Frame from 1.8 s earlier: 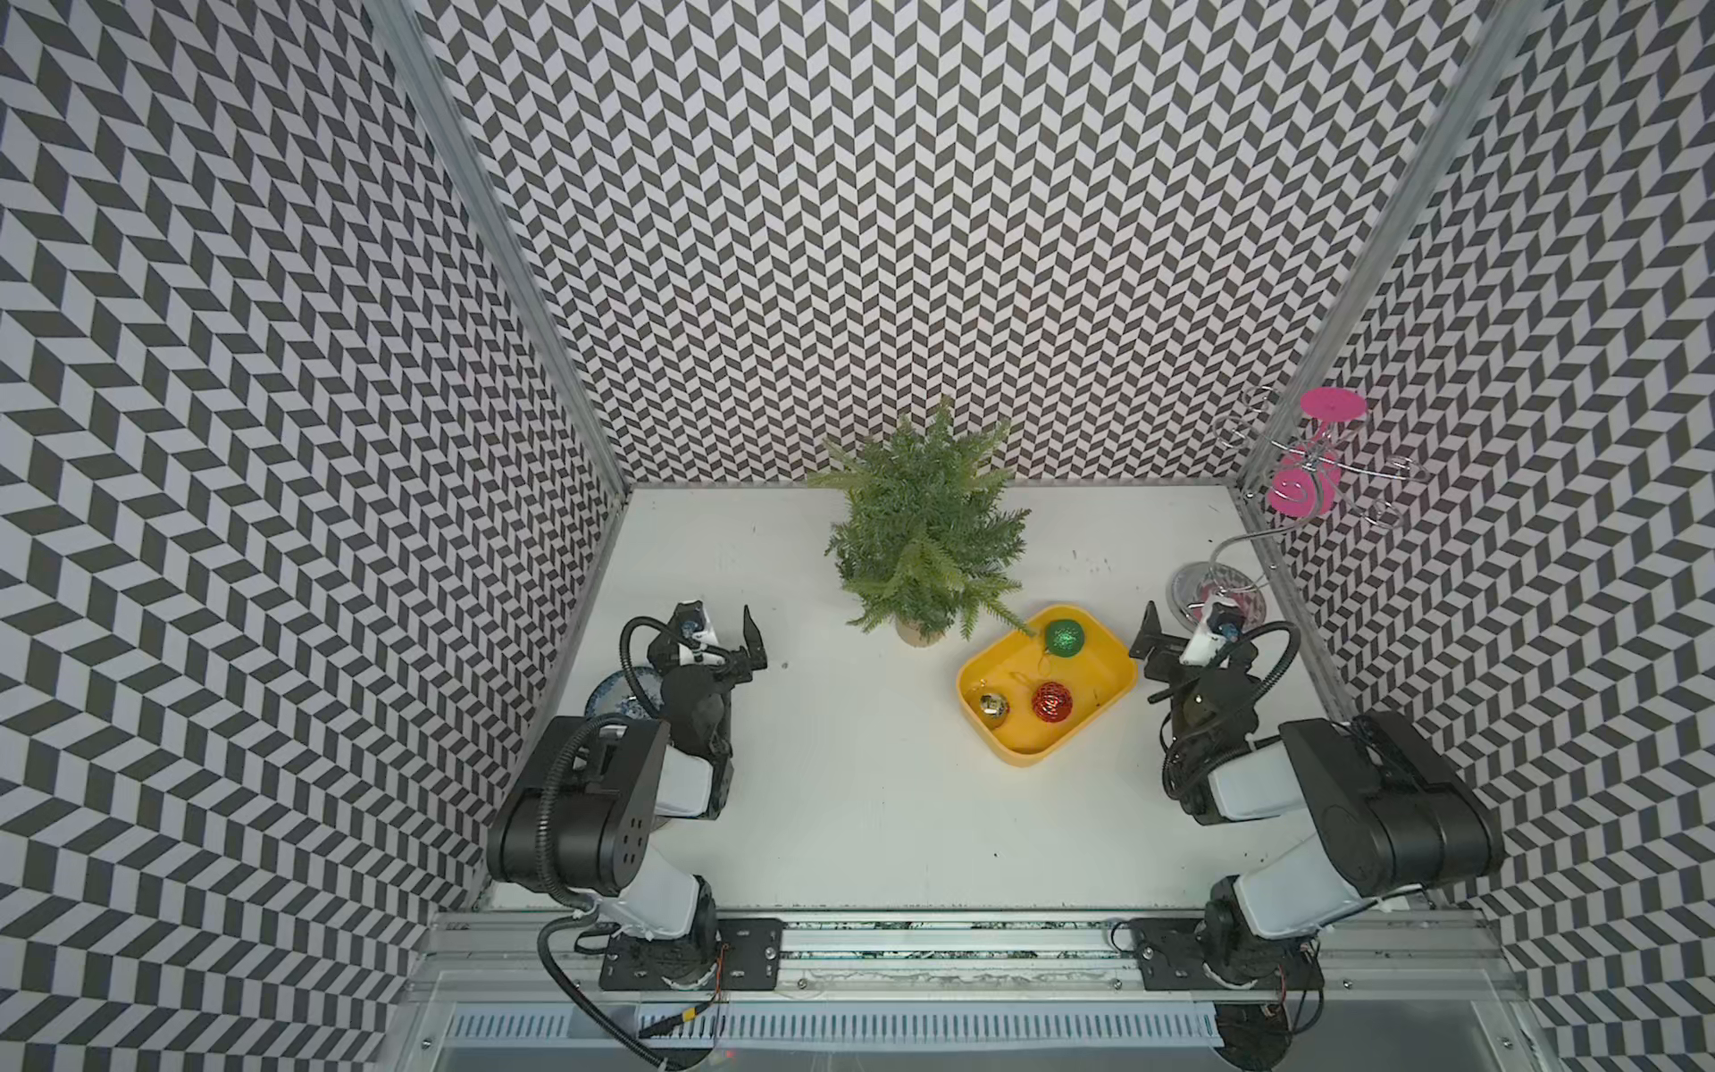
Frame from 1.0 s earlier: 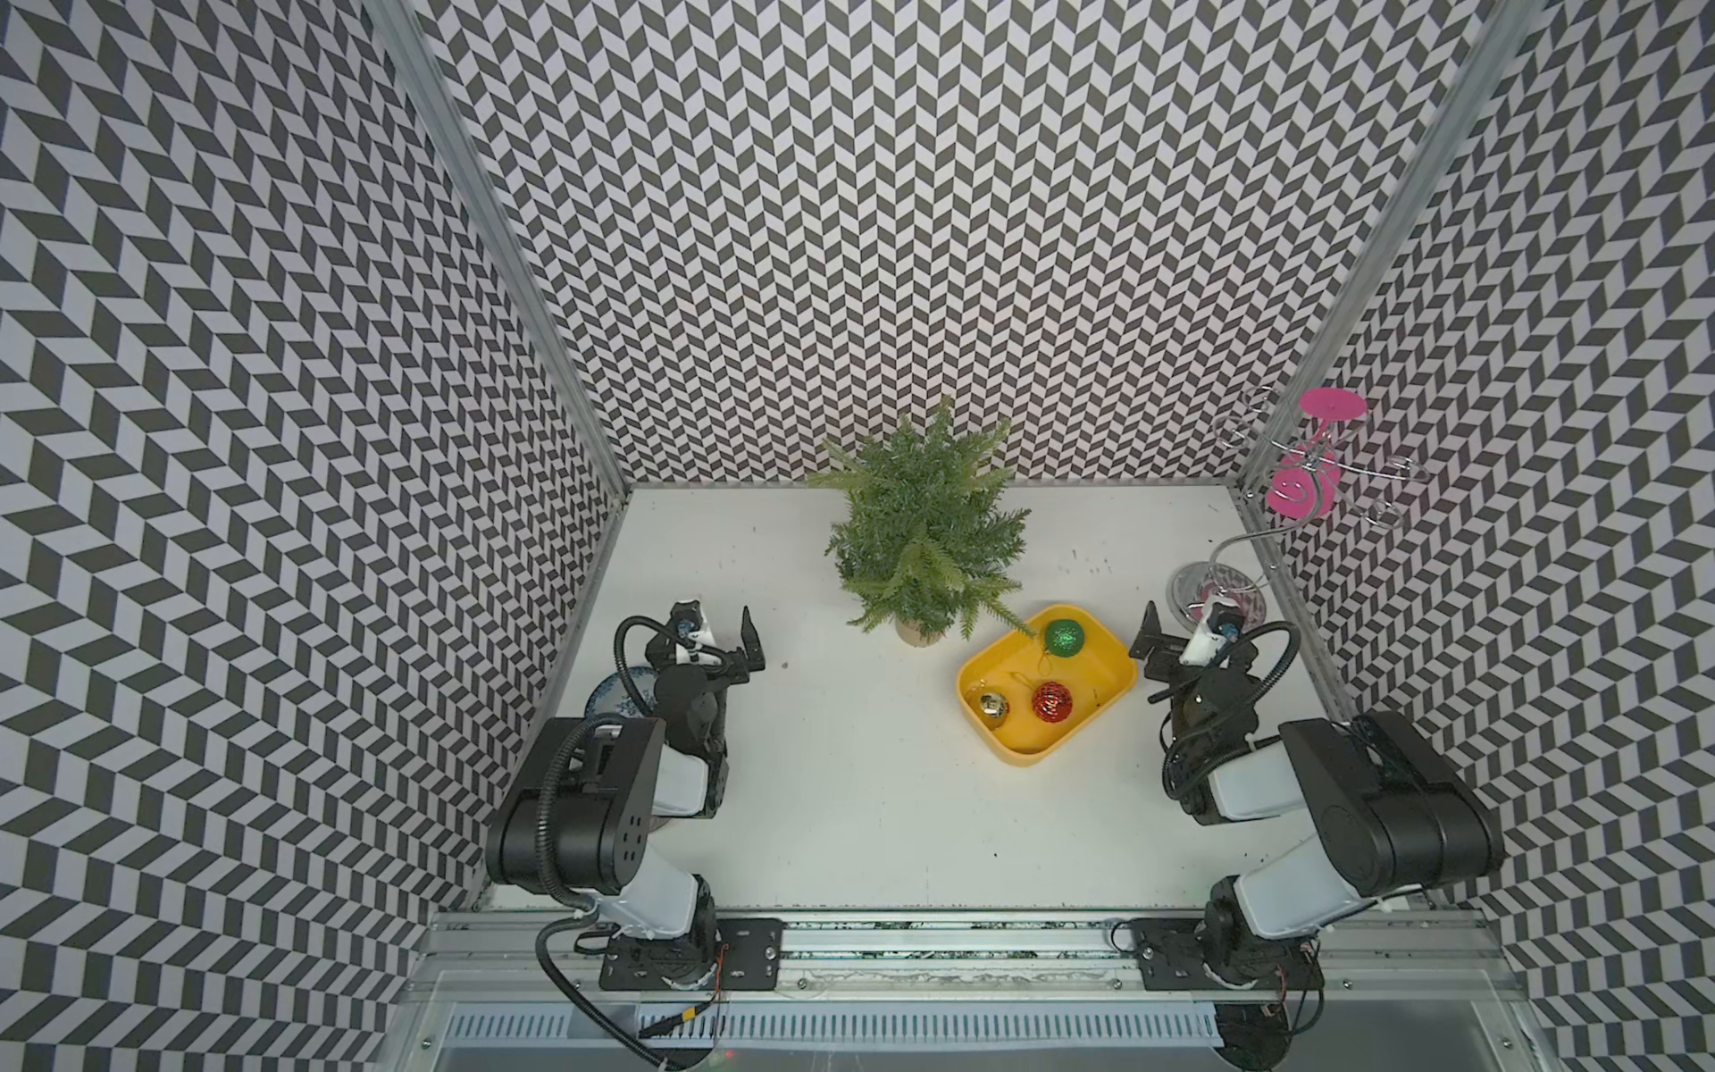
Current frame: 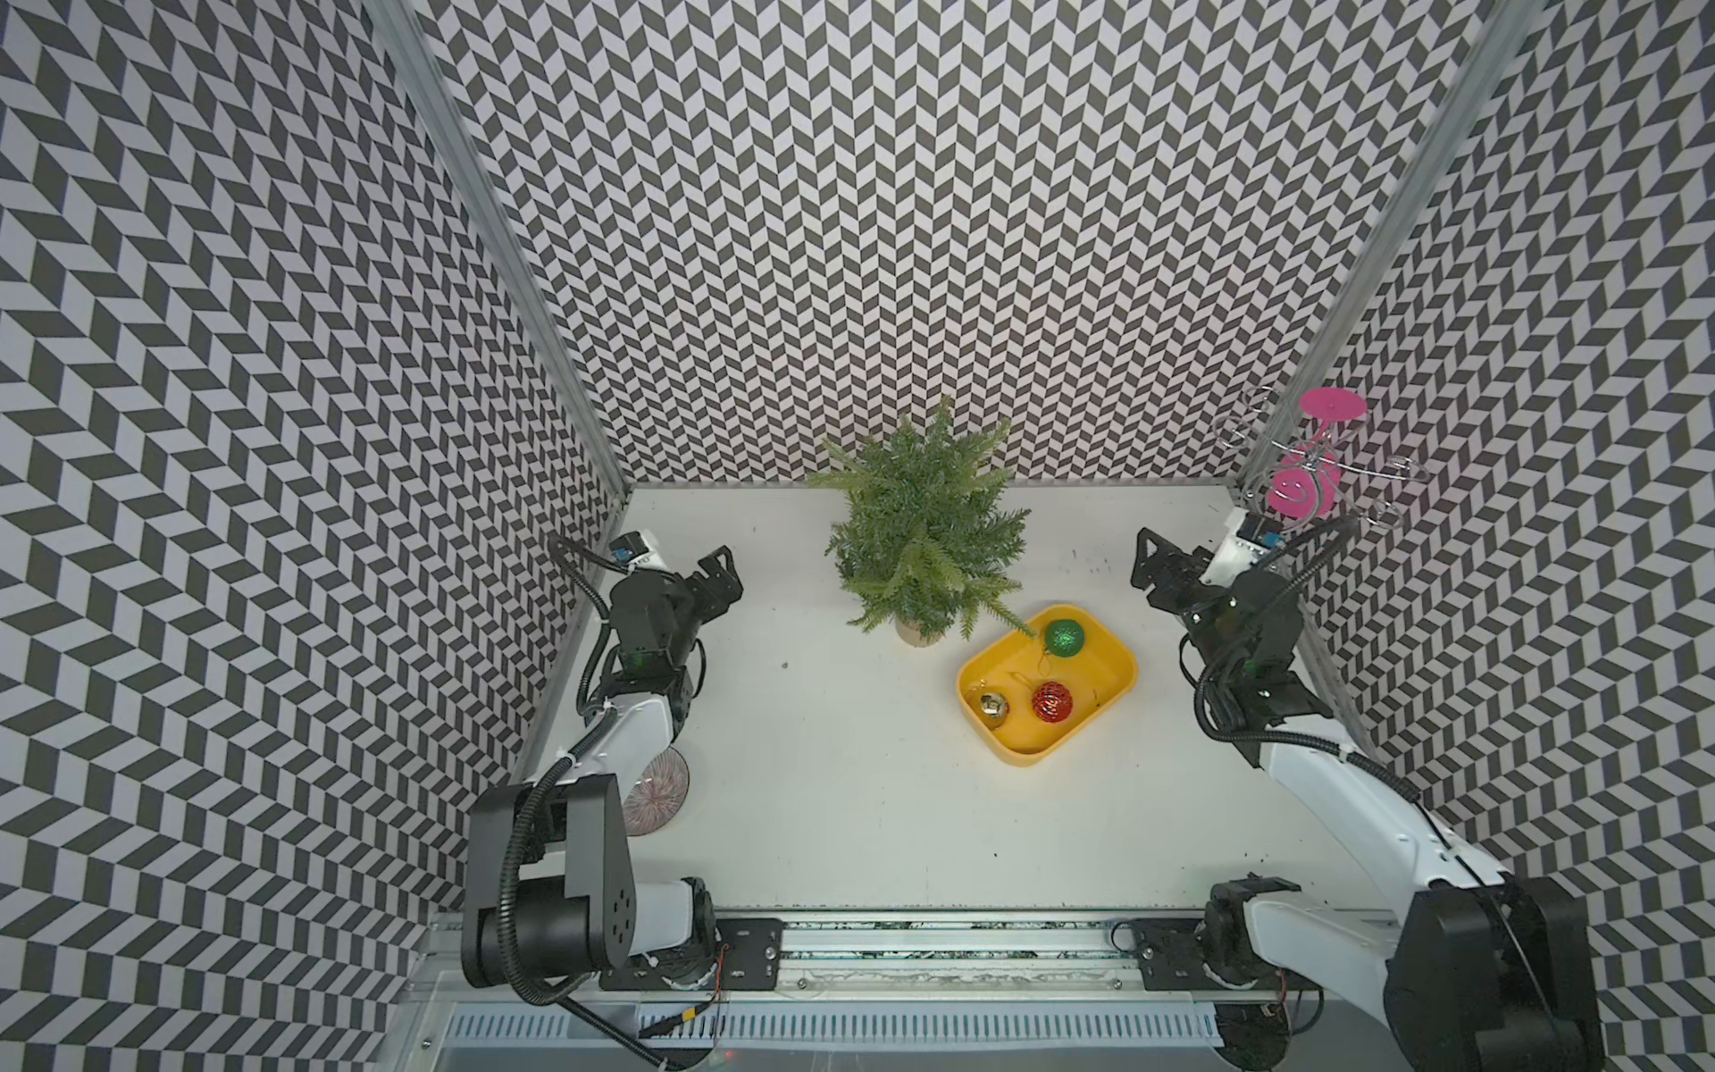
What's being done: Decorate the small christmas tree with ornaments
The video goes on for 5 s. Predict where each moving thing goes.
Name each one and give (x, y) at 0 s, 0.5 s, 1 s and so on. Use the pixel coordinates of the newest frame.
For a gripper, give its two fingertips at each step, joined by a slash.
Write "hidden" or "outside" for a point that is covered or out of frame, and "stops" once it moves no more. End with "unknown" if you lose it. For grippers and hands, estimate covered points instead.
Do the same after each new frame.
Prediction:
robot's left gripper: (684, 575)/(729, 551) (800, 631)/(840, 623) (826, 672)/(866, 667) (826, 674)/(866, 668) (826, 674)/(866, 668) (826, 674)/(866, 668) (826, 674)/(866, 668) (826, 671)/(865, 665) (827, 654)/(866, 649) stops
robot's right gripper: (1141, 532)/(1191, 550) (1064, 633)/(1104, 642) (1032, 679)/(1077, 681) (1025, 696)/(1069, 696) (1025, 702)/(1064, 702) (1026, 705)/(1070, 703) (1032, 712)/(1076, 708) (1033, 699)/(1074, 696) (1031, 679)/(1079, 675) (1036, 723)/(1085, 716) (1037, 729)/(1078, 723)

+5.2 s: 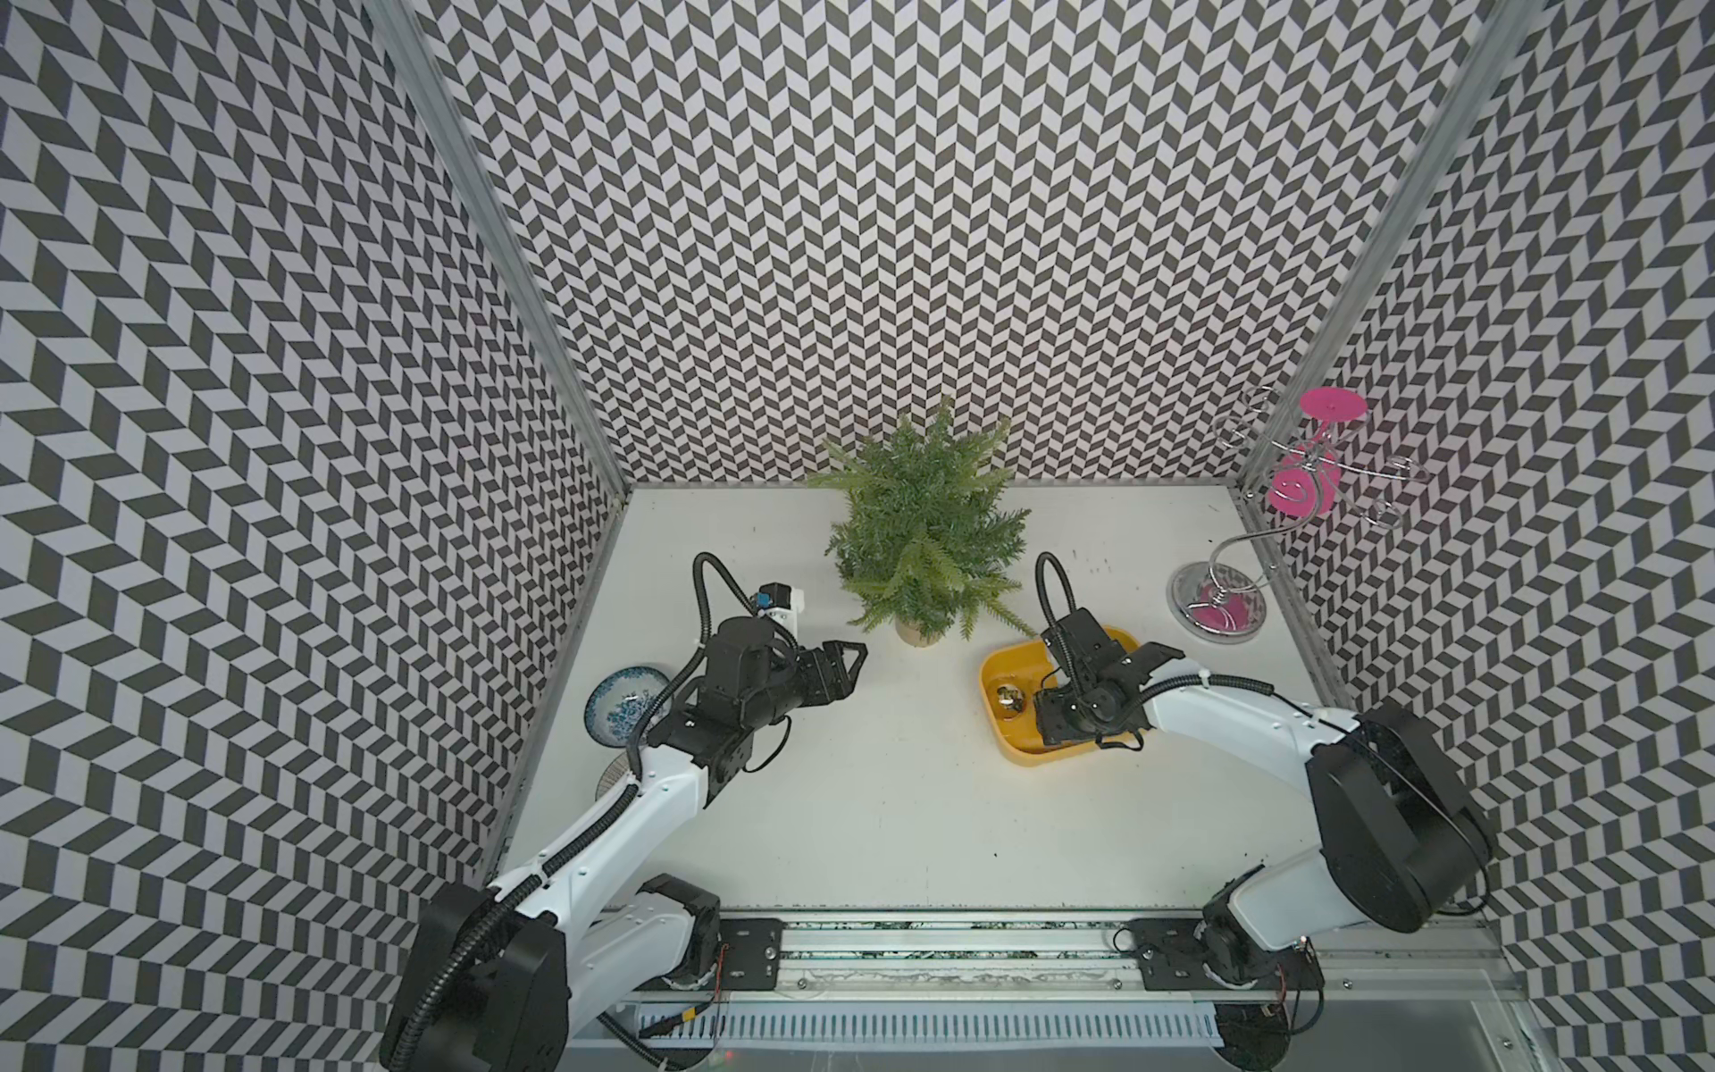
red ball ornament: hidden (1061, 678) (1066, 608) (1060, 552) (1034, 497) (1013, 458) (999, 436) (986, 440) (988, 460) (992, 464) (994, 473)
robot's left gripper: (827, 656)/(866, 650) (827, 653)/(866, 648) (823, 611)/(861, 608) (828, 561)/(859, 564) (854, 543)/(884, 548) (873, 496)/(904, 499) (886, 491)/(918, 492) stops
robot's right gripper: (1039, 726)/(1078, 720) (1041, 686)/(1080, 681) (1043, 619)/(1083, 614) (1037, 564)/(1073, 555) (1006, 506)/(1041, 497) (987, 467)/(1022, 459) (971, 439)/(1006, 432) (958, 448)/(992, 441) (960, 467)/(995, 459) (969, 464)/(1003, 455) (968, 478)/(1002, 466)

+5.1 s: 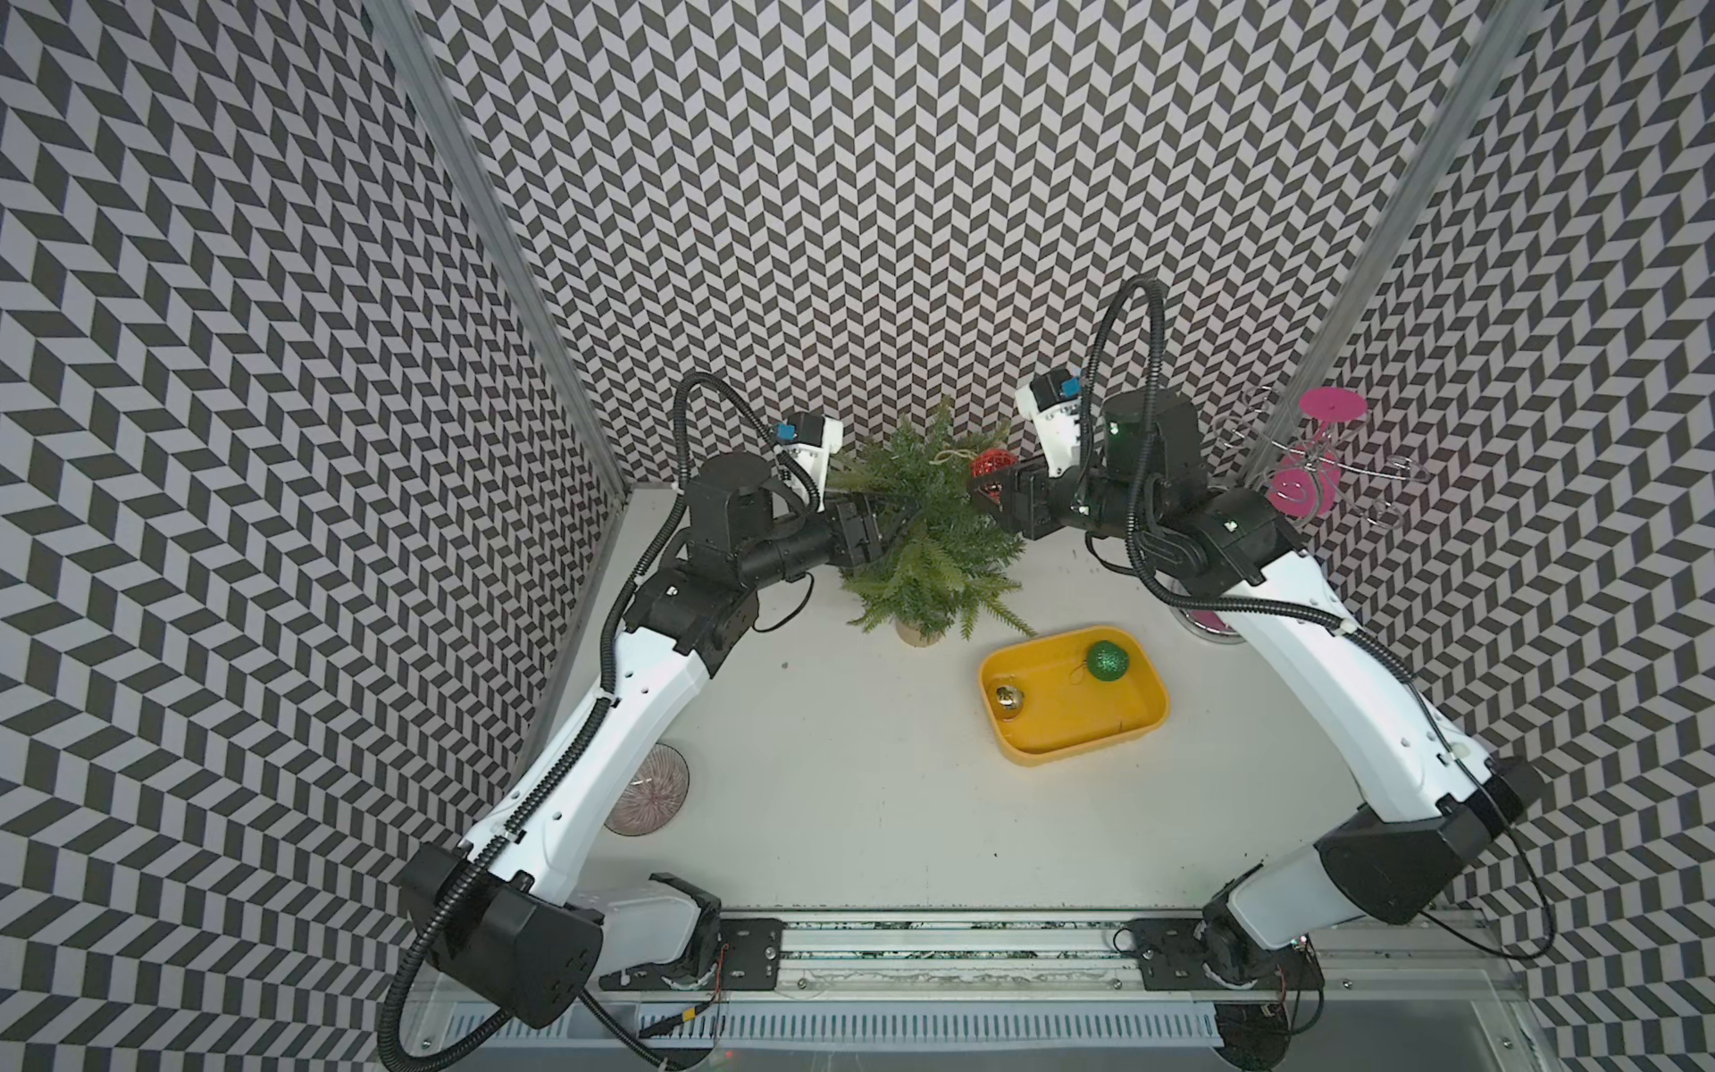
red ball ornament: (994, 474) (1000, 490) (995, 494) (993, 493) (1004, 513) (997, 525) (986, 539) (971, 539) (925, 525) stops
robot's left gripper: (885, 503)/(916, 503) (885, 501)/(917, 502) (886, 504)/(917, 504) (886, 504)/(917, 504) (886, 504)/(917, 504) (887, 513)/(917, 512) (886, 512)/(916, 512) (884, 511)/(915, 511) (879, 528)/(911, 533) (866, 609)/(898, 625) (898, 697)/(932, 717)
robot's right gripper: (968, 486)/(1002, 473) (975, 503)/(1011, 485) (967, 514)/(1005, 493) (964, 505)/(1004, 482) (978, 535)/(1017, 511) (972, 540)/(1012, 516) (966, 548)/(1008, 523) (961, 542)/(1007, 516) (1004, 541)/(1052, 520) (1074, 589)/(1118, 588) (1034, 688)/(1070, 693)

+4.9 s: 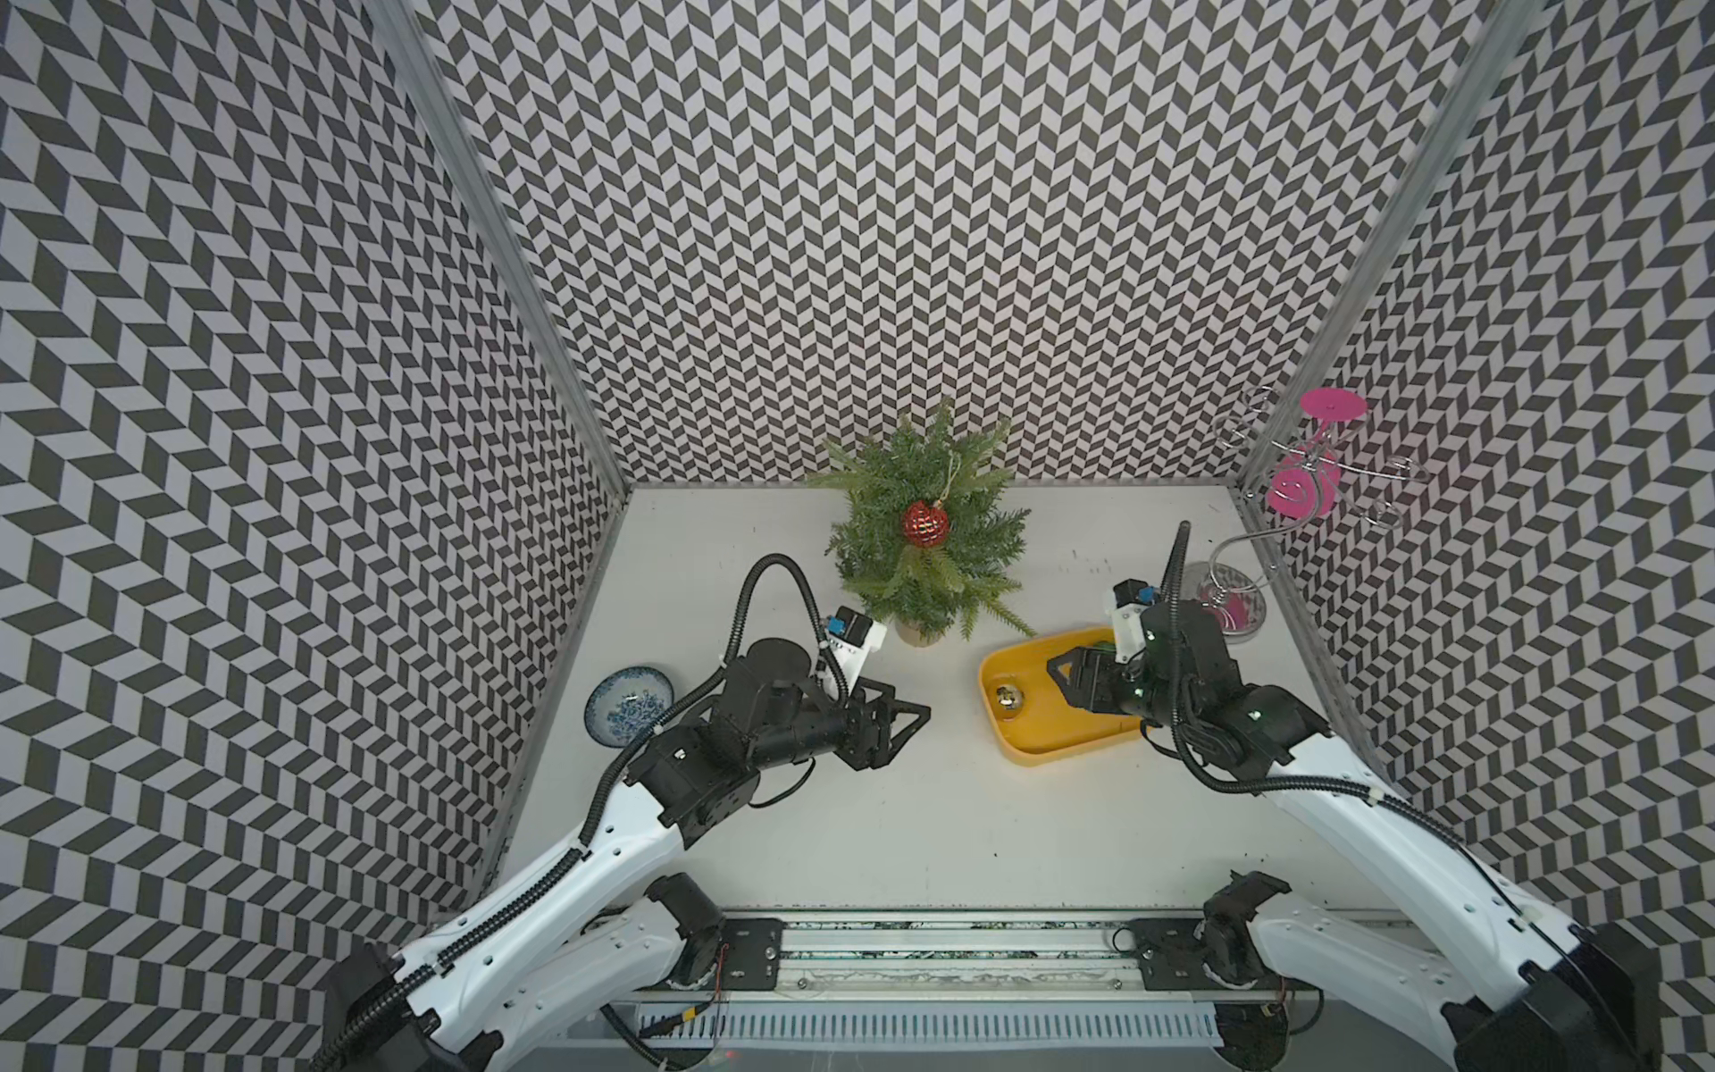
gold ball ornament: (1008, 697) (1008, 697) (1008, 697) (1013, 694) (1016, 691) (1026, 671) (1053, 627) (1036, 585) (1029, 539) (1054, 479) (1051, 434)
robot's left gripper: (895, 692)/(928, 712) (900, 700)/(936, 719) (901, 704)/(937, 723) (902, 706)/(938, 725) (903, 705)/(939, 725) (908, 695)/(944, 714) (915, 649)/(952, 667) (888, 585)/(916, 592) (878, 553)/(904, 560) (866, 542)/(892, 546) (870, 533)/(896, 537)
robot's right gripper: (1047, 667)/(1084, 670) (1009, 704)/(1045, 710) (995, 703)/(1034, 710) (999, 694)/(1039, 701) (999, 696)/(1035, 702) (1006, 679)/(1040, 684) (1030, 634)/(1063, 634) (1014, 593)/(1038, 585) (1008, 552)/(1029, 546) (1033, 486)/(1056, 489) (1032, 433)/(1054, 442)

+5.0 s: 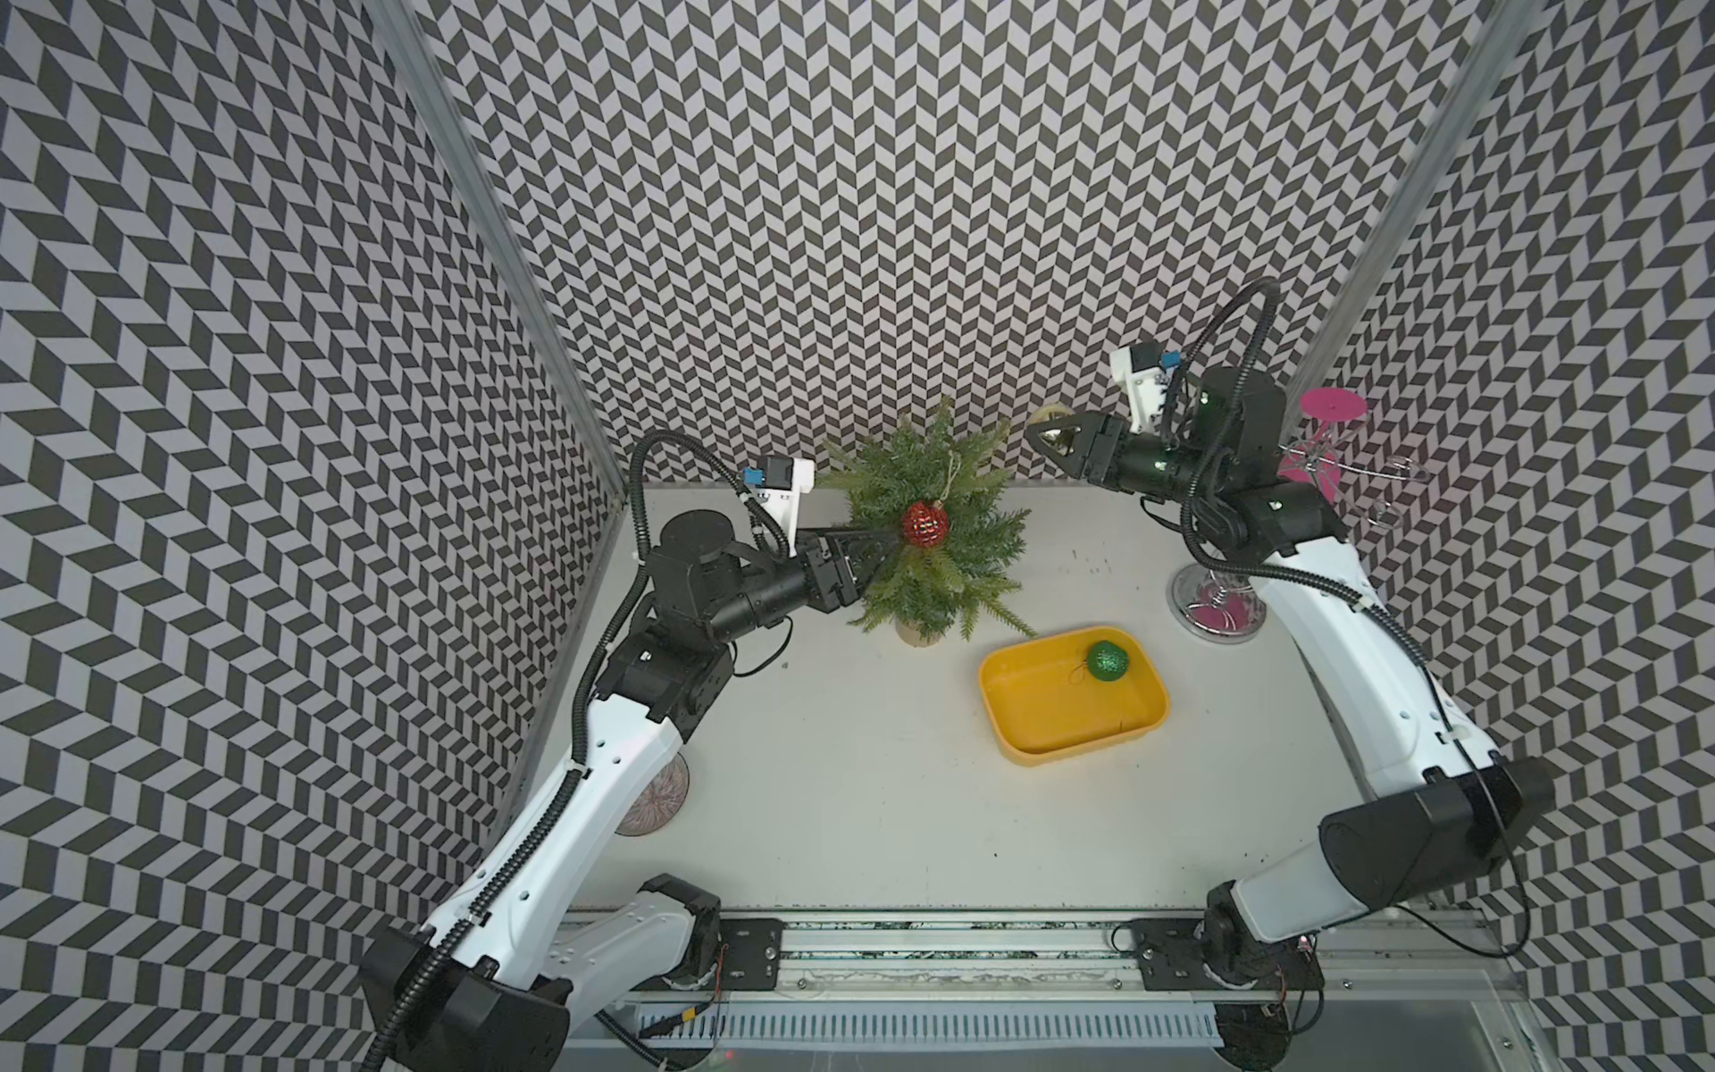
gold ball ornament: (1050, 431) (1033, 409) (1026, 416) (1026, 431) (1028, 435) (1018, 480) (1018, 489) (1018, 493) (1004, 502) (1004, 504) (1019, 495)
robot's right gripper: (1031, 431)/(1052, 440) (1012, 406)/(1031, 417) (1008, 411)/(1026, 421) (1006, 435)/(1023, 445) (1008, 433)/(1023, 442) (995, 478)/(1010, 487) (1002, 487)/(1016, 493) (1001, 494)/(1016, 500) (999, 494)/(1017, 501) (1000, 501)/(1017, 508) (1026, 495)/(1046, 500)

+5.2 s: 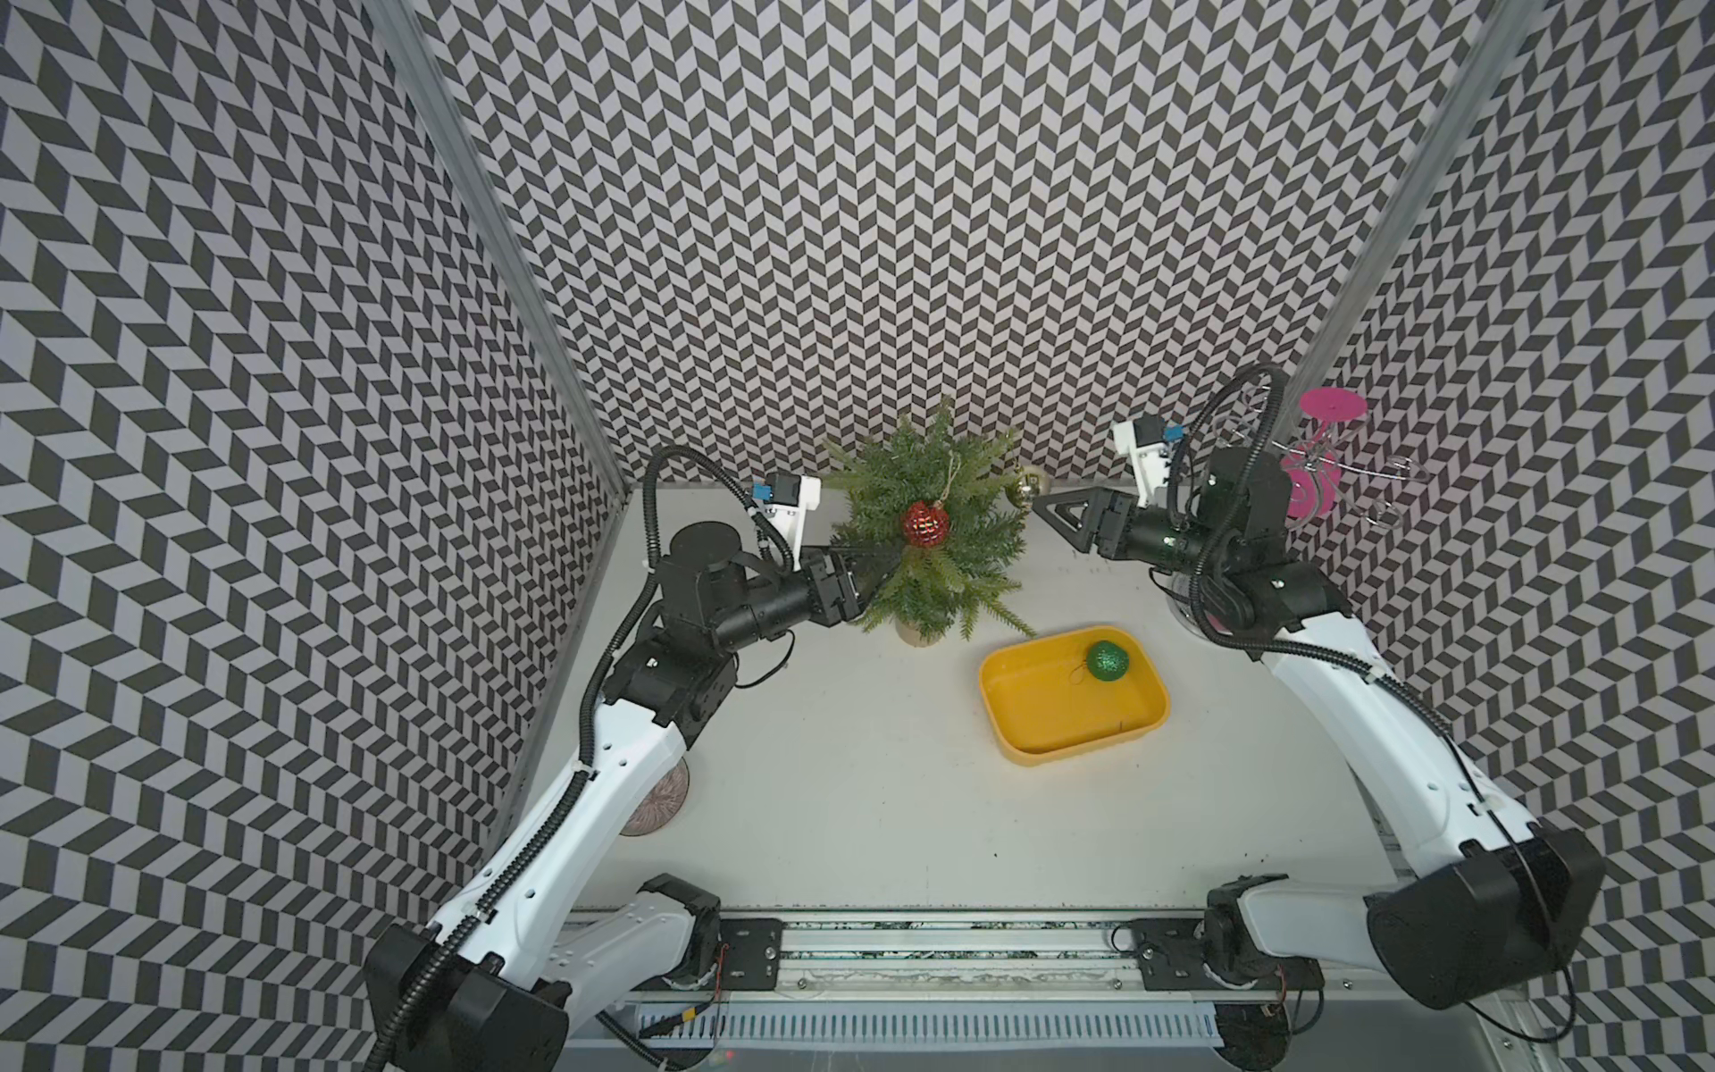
green ball ornament: (1107, 659) (1107, 659) (1107, 659) (1107, 659) (1107, 659) (1107, 659) hidden hidden (1115, 616) (1094, 592) (1061, 552)
robot's left gripper: (873, 553)/(899, 556) (877, 575)/(905, 585) (912, 620)/(944, 642) (931, 651)/(966, 677) (930, 651)/(966, 677) (933, 654)/(968, 679) (935, 656)/(971, 681) (936, 656)/(971, 680) (932, 645)/(969, 668) (887, 600)/(921, 612) (864, 582)/(885, 586)
robot's right gripper: (1035, 502)/(1056, 506) (1052, 536)/(1075, 540) (1080, 594)/(1112, 604) (1093, 646)/(1137, 664) (1092, 654)/(1136, 673) (1084, 653)/(1126, 672) (1088, 651)/(1126, 668) (1089, 649)/(1124, 664) (1091, 623)/(1125, 637) (1091, 588)/(1123, 598) (1036, 550)/(1065, 548)

